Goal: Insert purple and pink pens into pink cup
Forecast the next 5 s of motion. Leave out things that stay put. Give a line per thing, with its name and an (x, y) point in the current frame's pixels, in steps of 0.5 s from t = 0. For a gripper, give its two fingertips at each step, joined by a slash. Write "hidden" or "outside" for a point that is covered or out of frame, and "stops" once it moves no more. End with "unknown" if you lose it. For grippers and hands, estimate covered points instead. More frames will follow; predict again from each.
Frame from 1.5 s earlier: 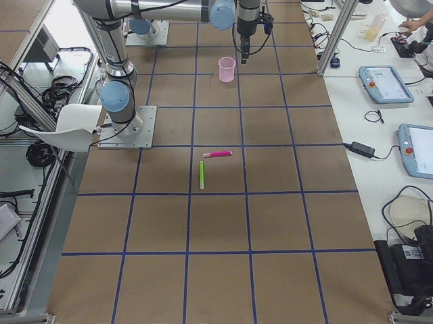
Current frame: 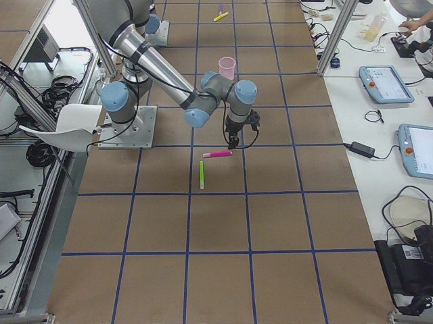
pink pen: (217, 155) (217, 155) (217, 155) (217, 155) (217, 155) (220, 152) (225, 150) (229, 147) (236, 105) (236, 72) (232, 52)
right gripper: (231, 150)/(233, 145) (230, 153)/(231, 149) (229, 157)/(229, 152) (229, 156)/(229, 152) (229, 155)/(229, 152) (232, 153)/(232, 150) (236, 150)/(236, 147) (240, 147)/(240, 144) (247, 102)/(246, 99) (246, 67)/(245, 65) (241, 47)/(240, 45)

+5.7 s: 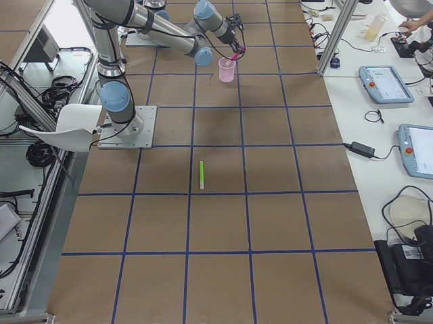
purple pen: hidden hidden hidden hidden (230, 45) (228, 49) (225, 56) (225, 60) (225, 64) stops
right gripper: (240, 54)/(239, 51) (246, 58)/(245, 55) (251, 62)/(250, 59) (255, 64)/(255, 60) (253, 62)/(255, 57) (250, 60)/(252, 56) (248, 60)/(250, 56) (248, 61)/(250, 57) (247, 62)/(249, 58) (246, 61)/(248, 57) (245, 58)/(247, 54)
left gripper: outside outside outside outside (226, 36)/(229, 35) (224, 40)/(227, 39) (221, 45)/(226, 44) (220, 48)/(228, 46) (219, 50)/(230, 48) (219, 51)/(231, 49) outside

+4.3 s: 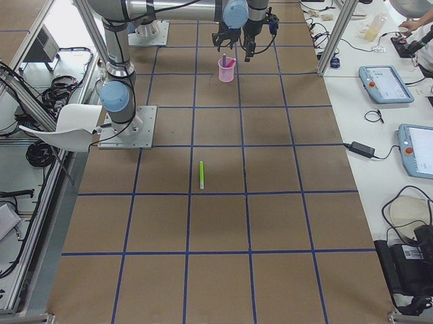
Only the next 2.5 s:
right gripper: (247, 62)/(249, 58) (245, 59)/(247, 55) (244, 56)/(245, 52) (240, 54)/(241, 50) (235, 53)/(237, 49) (235, 53)/(237, 49)

